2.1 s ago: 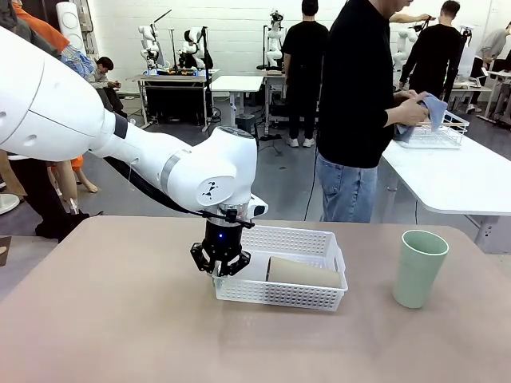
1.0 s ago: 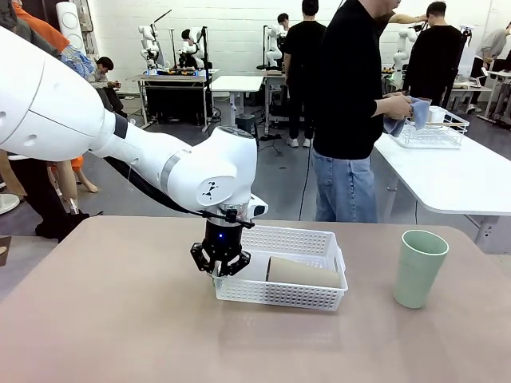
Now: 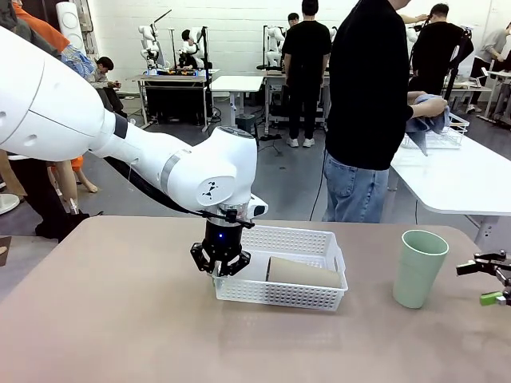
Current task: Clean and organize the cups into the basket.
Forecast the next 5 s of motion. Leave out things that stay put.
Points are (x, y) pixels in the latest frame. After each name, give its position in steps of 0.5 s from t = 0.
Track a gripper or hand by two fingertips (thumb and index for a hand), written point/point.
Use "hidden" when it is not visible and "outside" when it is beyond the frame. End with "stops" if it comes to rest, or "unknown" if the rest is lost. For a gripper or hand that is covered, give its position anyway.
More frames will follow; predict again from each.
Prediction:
mint green cup: (419, 268) (419, 268) (419, 268) (419, 268) (417, 267) (416, 267) (416, 269) (415, 269) (417, 265) (426, 248) (438, 224)
brown cup: (427, 112) hidden hidden hidden (427, 92) hidden hidden hidden hidden hidden hidden
blue cloth: (426, 120) (423, 116) (424, 115) (433, 110) (438, 104) (433, 105) (432, 103) (432, 103) (429, 105) (427, 107) (428, 109)
hand on the left: (424, 93)/(430, 100) (421, 87)/(428, 93) (415, 86)/(423, 92) (416, 81)/(426, 87) (420, 79)/(430, 84) (420, 80)/(431, 84) (419, 80)/(431, 84) outside outside outside outside
hand on the right: (441, 98)/(447, 104) (434, 88)/(433, 99) (431, 86)/(430, 97) (429, 87)/(433, 96) (420, 87)/(434, 95) (419, 83)/(428, 91) (421, 77)/(426, 84) (422, 77)/(427, 84) (424, 78)/(429, 86) (427, 80)/(431, 88) (429, 82)/(433, 90)
robot's right gripper: (460, 274)/(482, 301) (447, 260)/(463, 285) (429, 262)/(444, 285) (422, 261)/(437, 283) (415, 260)/(431, 282) (408, 262)/(425, 285) (403, 267)/(422, 289) (395, 276)/(407, 290) (400, 282)/(400, 283) (408, 238)/(426, 258) (416, 212)/(438, 232)

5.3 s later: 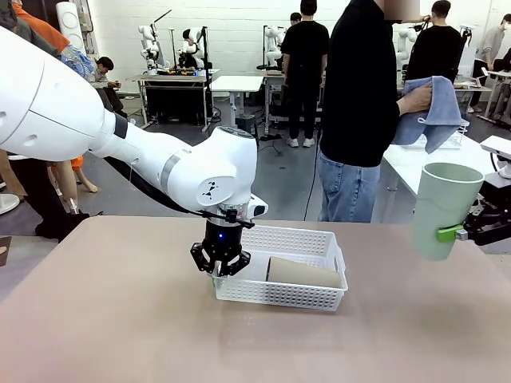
mint green cup: (445, 210) (445, 210) (420, 201) (356, 216) (347, 227) (343, 226) (323, 221) (305, 222) (302, 236) (299, 245) (296, 256)
blue cloth: (429, 111) (427, 111) (426, 109) hidden (425, 115) (424, 117) (424, 118) (422, 119) (420, 121) (418, 123) (419, 125)
robot's right gripper: (416, 217)/(437, 237) (416, 217)/(437, 237) (402, 213)/(424, 235) (361, 234)/(370, 249) (353, 237)/(361, 247) (355, 240)/(362, 251) (323, 224)/(325, 237) (307, 227)/(310, 241) (305, 242)/(308, 256) (302, 241)/(306, 256) (306, 232)/(311, 247)

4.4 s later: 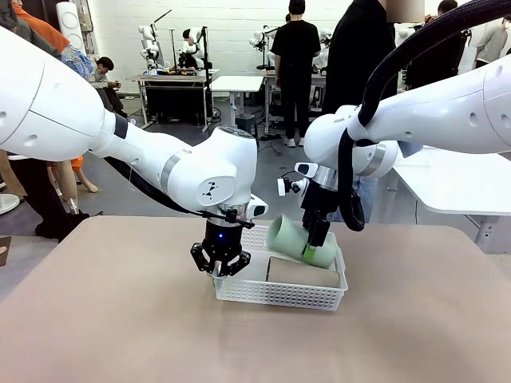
mint green cup: (300, 242) (296, 256) stops
brown cup: hidden hidden hidden (422, 110) (422, 116) (416, 192) (415, 259) (415, 271) stops
blue cloth: (418, 123) (418, 124) (421, 126) (423, 127) (426, 131) (427, 135) (426, 136) (421, 129) (405, 123) (393, 120) (399, 123)
hand on the left: outside outside outside (415, 96)/(422, 102) (423, 99)/(430, 105) (433, 114)/(428, 118) (432, 117)/(425, 119) (425, 105)/(421, 111) (411, 94)/(414, 100) (400, 89)/(406, 94) (405, 93)/(411, 98)
hand on the right: outside outside outside (451, 79)/(452, 94) (445, 101)/(449, 109) (405, 181)/(433, 191) (409, 233)/(425, 246) (446, 173)/(456, 182) (430, 115)/(431, 123) (414, 95)/(410, 102) (423, 98)/(420, 105)
robot's right gripper: (303, 242)/(307, 257) (303, 237)/(308, 253) (382, 191)/(391, 210) (484, 242)/(509, 264) (481, 230)/(500, 255) (481, 230)/(500, 255) (481, 230)/(500, 255) (481, 230)/(500, 255) (435, 230)/(449, 252) (418, 243)/(432, 266) (416, 250)/(431, 272)

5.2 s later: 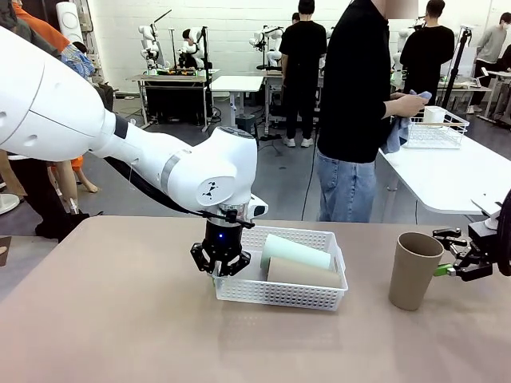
brown cup: (415, 271) (415, 271) (415, 271) (413, 270) (411, 270) (411, 272) (416, 252) (425, 199) (427, 192) (422, 196) (365, 207)
blue cloth: (402, 124) (425, 130) (452, 123) (467, 136) (451, 166) (451, 170) (451, 169) (451, 168) (454, 153) (460, 172) (462, 174)
hand on the left: (407, 95)/(414, 99) (440, 84)/(438, 90) (456, 77)/(453, 84) (447, 96)/(444, 104) (418, 126)/(417, 132) outside outside (429, 148)/(431, 152) (444, 128)/(446, 135) outside outside
hand on the right: (426, 99)/(424, 106) (458, 118)/(459, 127) (488, 104)/(491, 114) (488, 114)/(488, 124) (466, 162)/(468, 171) (479, 172)/(487, 178) (477, 173)/(485, 179) outside outside (467, 163)/(475, 169) outside
robot's right gripper: (419, 248)/(433, 271) (423, 258)/(446, 282) (413, 260)/(437, 284) (398, 266)/(422, 290) (386, 278)/(413, 301) (395, 293)/(398, 296) (389, 282)/(412, 301) (399, 219)/(414, 235) (403, 208)/(418, 224) (400, 211)/(413, 229) (370, 222)/(378, 242)

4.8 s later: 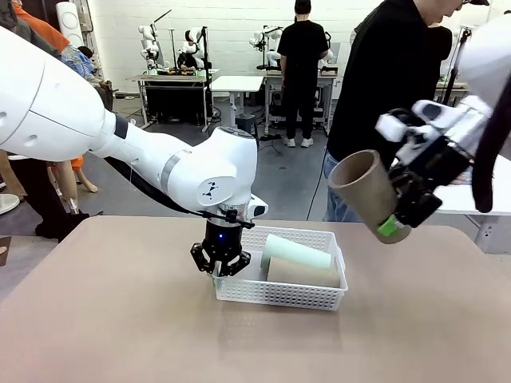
brown cup: (370, 196) (357, 223) (332, 223) (323, 226) (313, 230) (303, 234) (304, 239) (306, 247) stops
hand on the right: outside (461, 163)/(468, 168) (378, 201)/(385, 199) (378, 203)/(384, 203) (377, 205)/(384, 206) (377, 207)/(383, 209) (385, 214)/(394, 219) (383, 212)/(390, 217) (382, 211)/(389, 215) (380, 209)/(388, 214) (378, 208)/(386, 213)
robot's right gripper: (373, 211)/(383, 232) (370, 235)/(377, 251) (343, 235)/(351, 249) (330, 244)/(340, 258) (315, 239)/(324, 254) (309, 245)/(318, 260) (309, 249)/(319, 263) (313, 249)/(325, 265) (313, 249)/(326, 265) (340, 185)/(359, 205) (479, 179)/outside

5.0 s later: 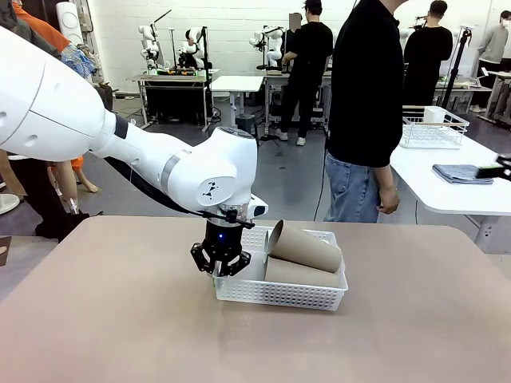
white plastic basket: (281, 268) (281, 268) (281, 268) (281, 268) (281, 268) (281, 268) (281, 268) (281, 268) (281, 268) (281, 268) (213, 261)
brown cup: (304, 247) (304, 247) (304, 247) (304, 247) (304, 247) (304, 247) (304, 247) (304, 247) (304, 247) (304, 247) (240, 242)
brown cup: (301, 274) (301, 274) (301, 274) (301, 274) (301, 274) (301, 274) (301, 274) (301, 274) (301, 274) (301, 274) (234, 269)
robot's left gripper: (218, 286)/(216, 285) (218, 286)/(216, 285) (218, 286)/(216, 285) (218, 286)/(216, 285) (218, 286)/(216, 285) (218, 286)/(216, 285) (218, 286)/(216, 285) (218, 286)/(216, 285) (218, 286)/(216, 285) (218, 286)/(216, 285) (166, 264)/(164, 263)
robot's right gripper: (479, 179)/outside (482, 219)/(505, 249) (481, 220)/(504, 249) (481, 220)/(504, 249) (481, 220)/(504, 249) (506, 221)/outside outside outside outside outside outside

